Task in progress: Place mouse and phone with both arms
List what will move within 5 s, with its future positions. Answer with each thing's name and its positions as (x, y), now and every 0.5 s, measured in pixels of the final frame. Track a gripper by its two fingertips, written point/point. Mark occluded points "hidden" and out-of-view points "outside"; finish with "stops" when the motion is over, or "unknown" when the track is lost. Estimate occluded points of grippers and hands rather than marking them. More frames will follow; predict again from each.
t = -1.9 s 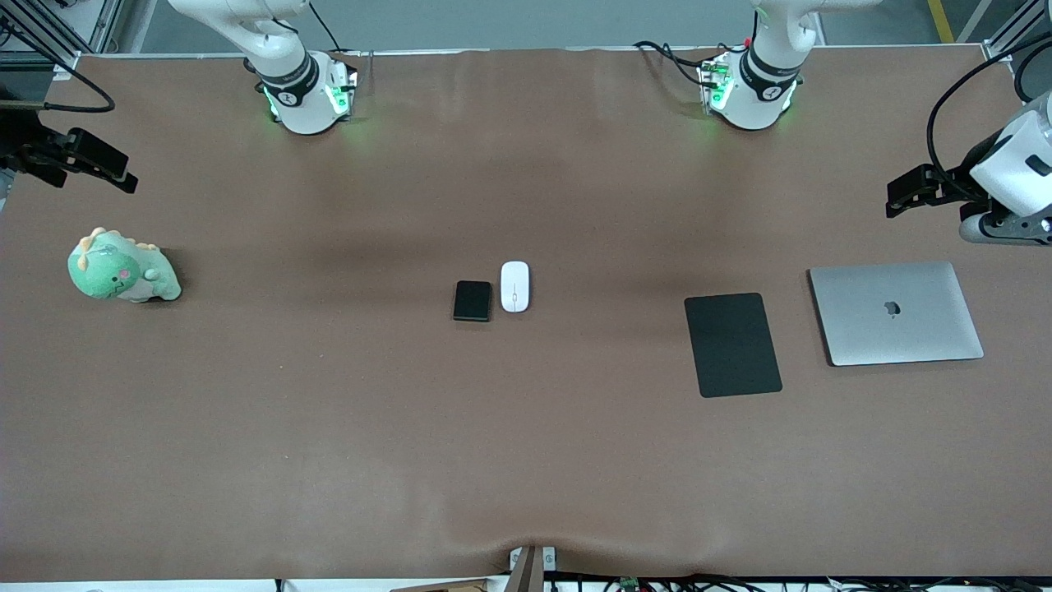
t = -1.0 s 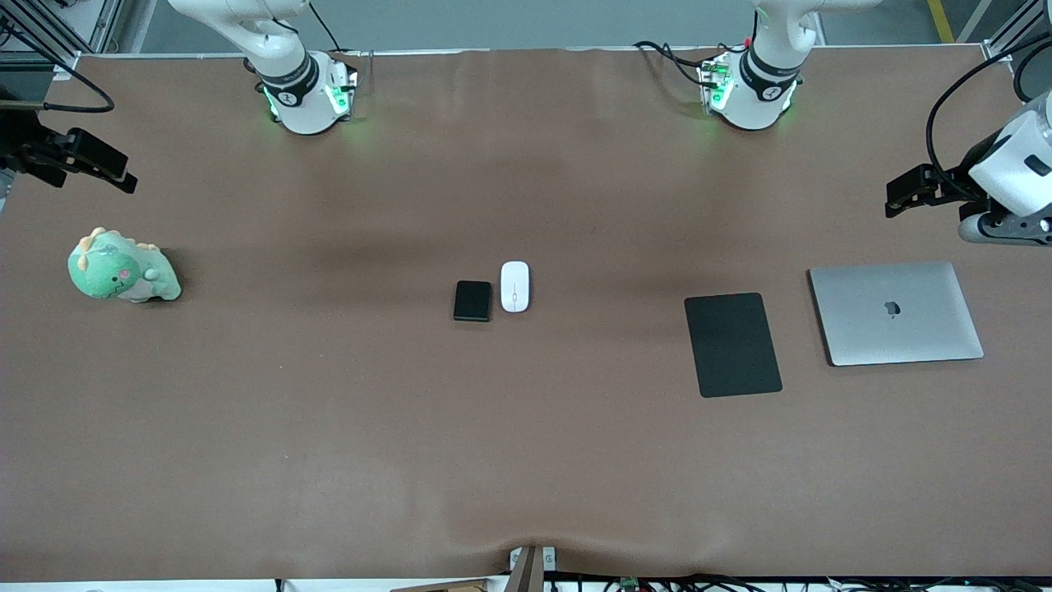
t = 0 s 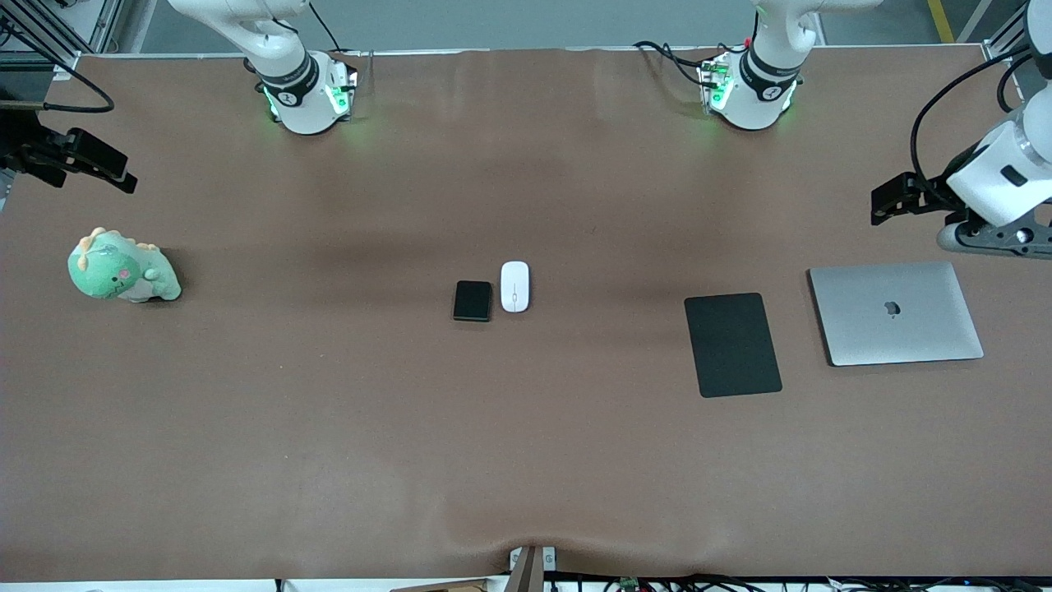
robot's left gripper: (875, 220)/(944, 226) (855, 246)/(923, 254) (840, 242)/(909, 253) (809, 242)/(877, 248) (782, 262)/(839, 259) (706, 262)/(758, 261) (615, 257)/(665, 253) (576, 289)/(622, 278) (542, 292)/(586, 280) (502, 283)/(546, 274) (492, 277)/(537, 272)
robot's right gripper: (67, 182)/(132, 187) (67, 182)/(132, 187) (67, 182)/(132, 187) (67, 182)/(132, 187) (67, 182)/(132, 187) (67, 182)/(132, 187) (67, 181)/(132, 187) (67, 182)/(132, 187) (72, 185)/(136, 190) (79, 195)/(142, 200) (90, 211)/(152, 216)

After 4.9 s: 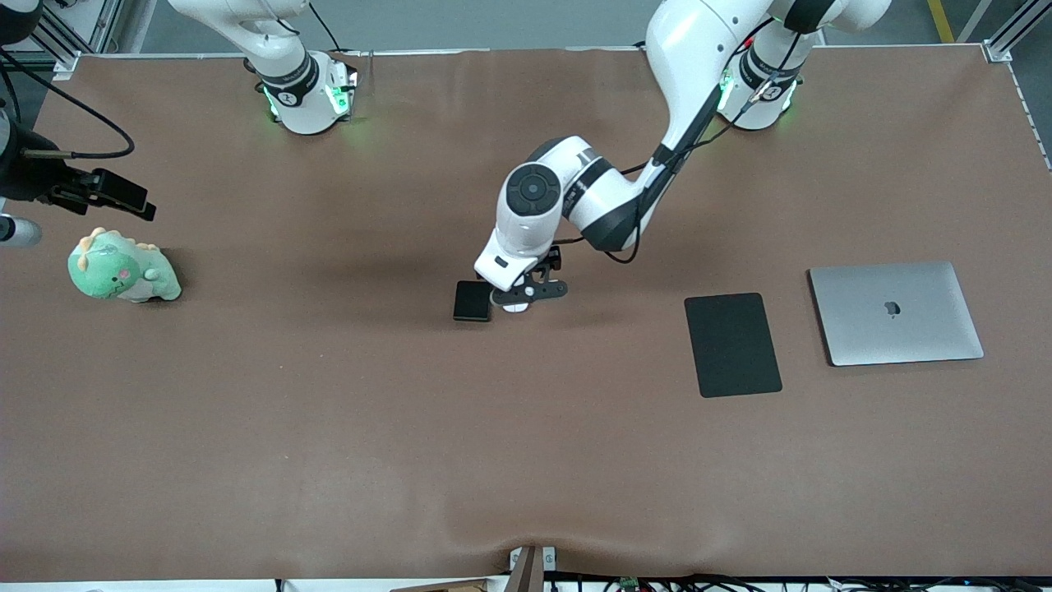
white computer mouse: (515, 286) (515, 286) (515, 286) (515, 286) (515, 286) (515, 286) hidden hidden hidden (728, 306) (736, 321)
robot's left gripper: (493, 279)/(537, 273) (498, 285)/(541, 281) (494, 289)/(536, 286) (495, 291)/(536, 288) (497, 294)/(536, 291) (504, 298)/(529, 297) (512, 316)/(539, 313) (555, 311)/(584, 307) (610, 303)/(639, 301) (680, 313)/(710, 311) (730, 339)/(760, 337)
robot's right gripper: (89, 208)/(151, 214) (92, 215)/(154, 220) (98, 220)/(159, 226) (128, 236)/(187, 239) (163, 249)/(220, 250) (200, 247)/(254, 245) (236, 254)/(286, 251) (300, 262)/(350, 260) (356, 266)/(404, 267) (415, 269)/(459, 271) (430, 290)/(472, 292)

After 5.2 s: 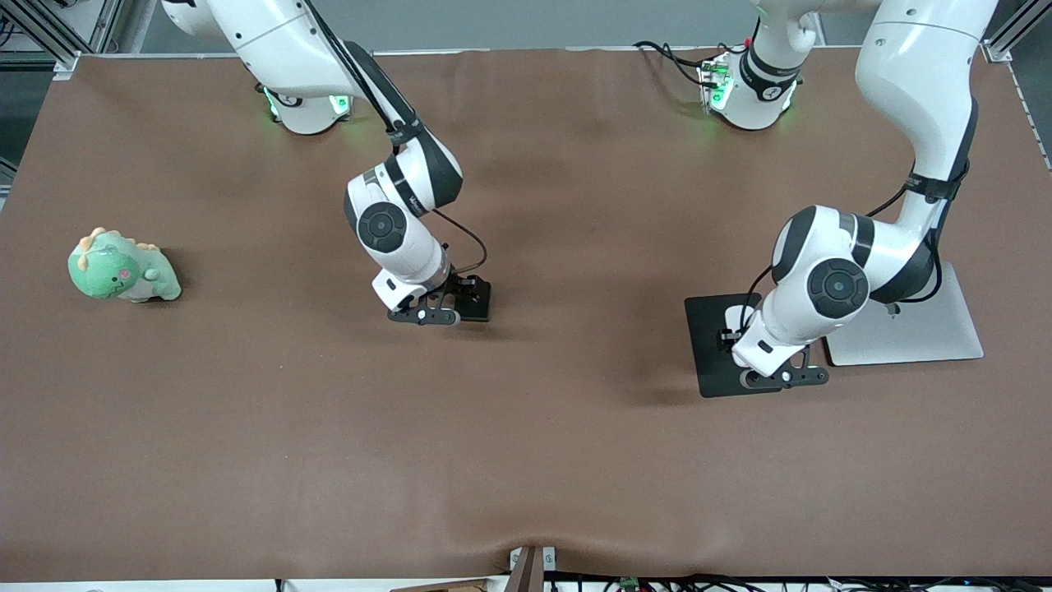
small black phone: (472, 301) (472, 301) (471, 301) (462, 303) (416, 307) (362, 303) (300, 293) (261, 286) (248, 281) stops
robot's left gripper: (729, 348)/(758, 346) (723, 357)/(751, 355) (719, 355)/(746, 355) (721, 357)/(753, 358) (716, 358)/(760, 360) (737, 358)/(785, 359) (786, 323)/(842, 321) (830, 294)/(894, 290) (840, 253)/(907, 248) (890, 230)/(958, 227) (891, 220)/(961, 225)
robot's right gripper: (435, 294)/(476, 296) (452, 297)/(492, 298) (456, 301)/(490, 301) (449, 301)/(483, 302) (405, 302)/(440, 308) (340, 300)/(376, 306) (274, 288)/(308, 292) (230, 285)/(262, 285) (224, 279)/(256, 278) stops

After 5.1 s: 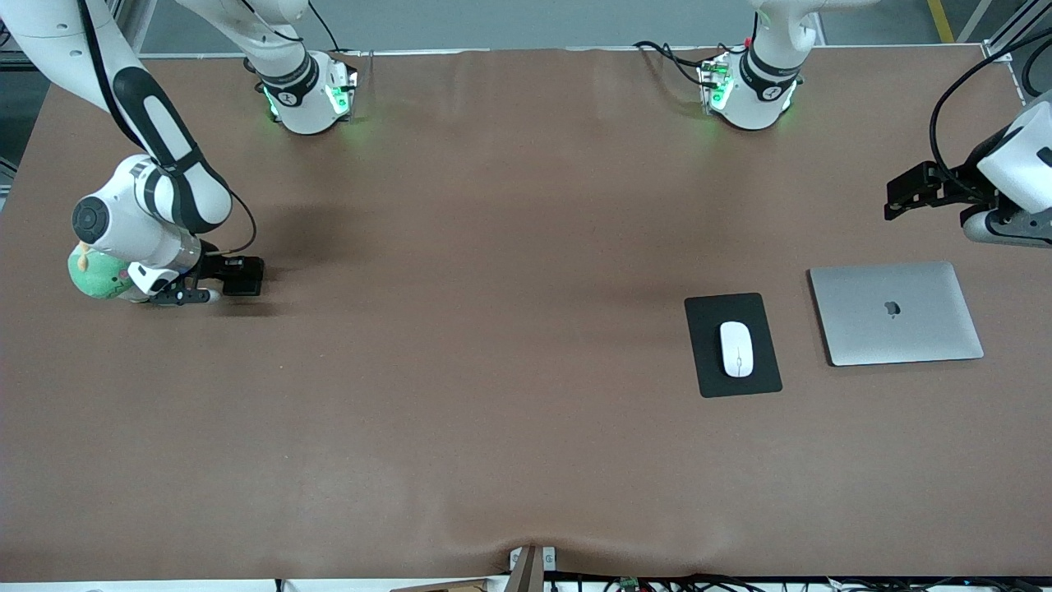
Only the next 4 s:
robot's right gripper: (228, 276)/(258, 275) (218, 278)/(254, 275) (186, 287)/(224, 280) (172, 301)/(215, 289) (120, 309)/(169, 293) (73, 303)/(133, 285) (22, 245)/(88, 226) (27, 207)/(95, 190) (45, 198)/(115, 184)

